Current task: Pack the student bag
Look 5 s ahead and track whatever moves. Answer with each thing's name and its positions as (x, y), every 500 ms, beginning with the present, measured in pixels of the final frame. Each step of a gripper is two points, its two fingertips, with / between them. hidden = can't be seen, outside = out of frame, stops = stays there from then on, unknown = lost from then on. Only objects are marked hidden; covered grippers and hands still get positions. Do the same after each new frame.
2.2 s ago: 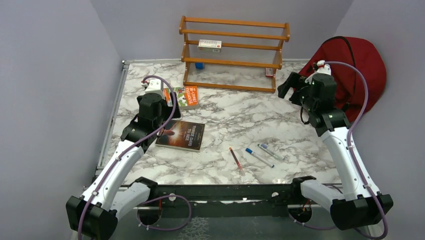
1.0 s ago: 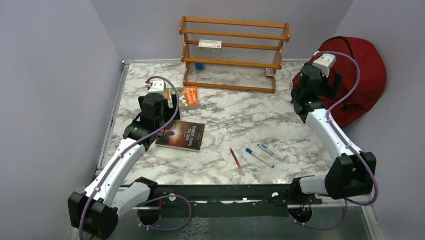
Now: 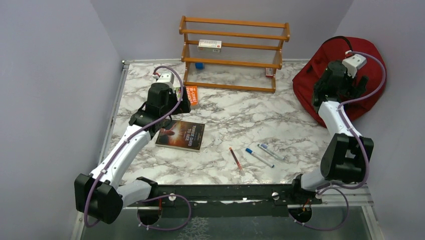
red backpack: (341, 80) (336, 87) (331, 94) (319, 98) (286, 90) (263, 91) (236, 86) (220, 79) (215, 80) (208, 93) (214, 113)
robot's left gripper: (170, 103)/(189, 102) (173, 104)/(192, 102) (169, 100)/(189, 100) (167, 104)/(186, 104) (175, 106)/(193, 107) (189, 103)/(205, 108) (187, 104)/(204, 110) (183, 97)/(201, 98) (192, 88)/(193, 88) (185, 68)/(185, 68) (214, 86)/(214, 86)
robot's right gripper: (348, 78)/(365, 89) (352, 80)/(354, 81) (352, 82)/(352, 82) (341, 72)/(341, 73) (315, 68)/(315, 68) (278, 65)/(278, 65) (245, 54)/(245, 54) (225, 60)/(225, 60) (230, 63)/(230, 63) (229, 95)/(230, 95) (246, 137)/(253, 138)

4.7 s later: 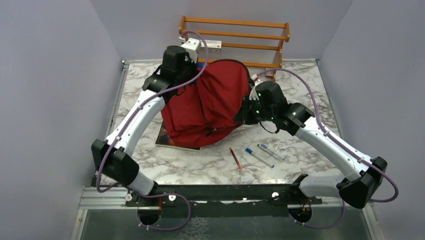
red backpack: (206, 104) (220, 119) stops
robot's left gripper: (196, 72)/(196, 72) (215, 90)/(215, 91) (204, 90)/(216, 94) (180, 103)/(194, 104) (183, 101)/(196, 102) (183, 102)/(196, 102) (183, 102)/(196, 103) (184, 102)/(196, 103) (189, 104)/(200, 106) (198, 119)/(208, 127) (212, 127)/(218, 138)
robot's right gripper: (234, 119)/(235, 119) (252, 142)/(263, 144) (255, 132)/(268, 132) (230, 130)/(240, 123) (219, 146)/(224, 138) (220, 145)/(224, 137) (221, 145)/(224, 140) (222, 137)/(222, 137) (227, 135)/(227, 135) (229, 127)/(229, 127) (225, 127)/(225, 127)

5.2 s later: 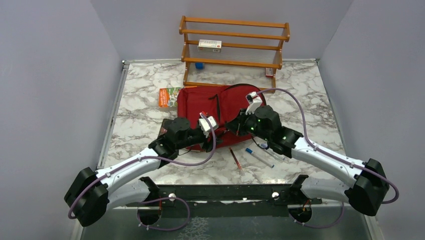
red backpack: (220, 117) (220, 117) (220, 118) (218, 120) (218, 120) (218, 121) (217, 124) (216, 126) (216, 126) (215, 129) (215, 130)
robot's left gripper: (217, 128)/(223, 140) (222, 128)/(229, 140) (225, 132)/(225, 133) (222, 140)/(222, 140) (216, 140)/(216, 140) (212, 138)/(216, 142) (230, 122)/(238, 133) (240, 122)/(247, 132) (245, 131)/(245, 131) (238, 144)/(238, 144) (235, 151)/(235, 151)
robot's right gripper: (225, 125)/(225, 125) (226, 126)/(226, 126) (228, 128)/(228, 128) (244, 126)/(244, 126) (263, 117)/(263, 117) (264, 109)/(264, 109) (251, 116)/(251, 116) (249, 120)/(249, 120) (254, 119)/(254, 119) (261, 111)/(261, 111) (254, 100)/(254, 100)

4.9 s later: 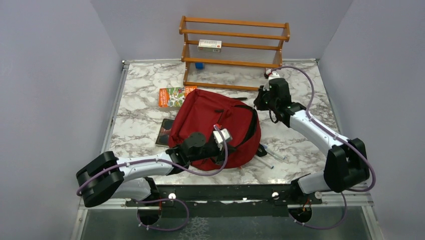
robot's left gripper: (236, 150)/(236, 150) (230, 148)/(233, 154) (224, 131)/(234, 144) (218, 112)/(229, 121) (217, 100)/(227, 104) (229, 97)/(234, 96) (232, 103)/(236, 102) (236, 103)/(238, 103) (238, 104)/(238, 104) (236, 108)/(236, 108) (234, 108)/(238, 109)
robot's right gripper: (256, 101)/(256, 101) (243, 94)/(243, 94) (236, 98)/(236, 98) (234, 102)/(234, 102) (234, 106)/(234, 106) (234, 108)/(234, 108) (234, 108)/(234, 108) (234, 109)/(234, 109) (235, 109)/(235, 109) (239, 107)/(241, 104) (250, 116)/(258, 114)

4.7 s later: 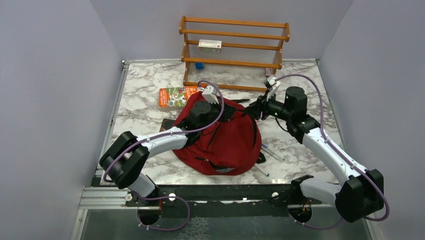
robot's left gripper: (236, 108)/(236, 108) (233, 108)/(240, 109) (230, 110)/(237, 112) (227, 109)/(234, 111) (230, 109)/(236, 114) (233, 109)/(239, 116) (238, 107)/(242, 112) (239, 108)/(239, 108) (227, 100)/(227, 100) (220, 98)/(220, 98) (211, 92)/(216, 94)
robot's right gripper: (245, 109)/(249, 105) (249, 118)/(258, 116) (248, 120)/(256, 119) (248, 118)/(249, 117) (244, 114)/(245, 114) (243, 115)/(243, 115) (243, 115)/(243, 115) (244, 116)/(244, 115) (247, 114)/(247, 113) (247, 113)/(247, 113) (249, 116)/(256, 114)

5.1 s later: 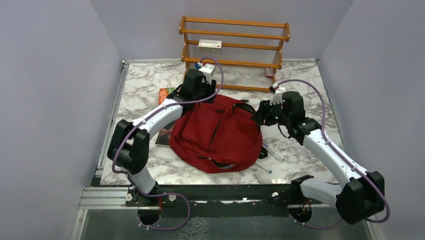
robot's left gripper: (209, 93)/(216, 95) (223, 115)/(230, 119) (230, 121)/(237, 124) (233, 123)/(240, 126) (241, 129)/(248, 133) (247, 125)/(258, 128) (248, 127)/(262, 132) (251, 128)/(252, 128) (230, 111)/(230, 111) (204, 105)/(204, 105) (209, 107)/(209, 107)
robot's right gripper: (252, 117)/(259, 116) (261, 131)/(269, 133) (259, 134)/(267, 136) (260, 136)/(263, 136) (263, 138)/(263, 138) (259, 143)/(259, 143) (259, 143)/(259, 143) (259, 142)/(259, 142) (260, 141)/(260, 141) (260, 141)/(260, 141) (261, 118)/(264, 119)

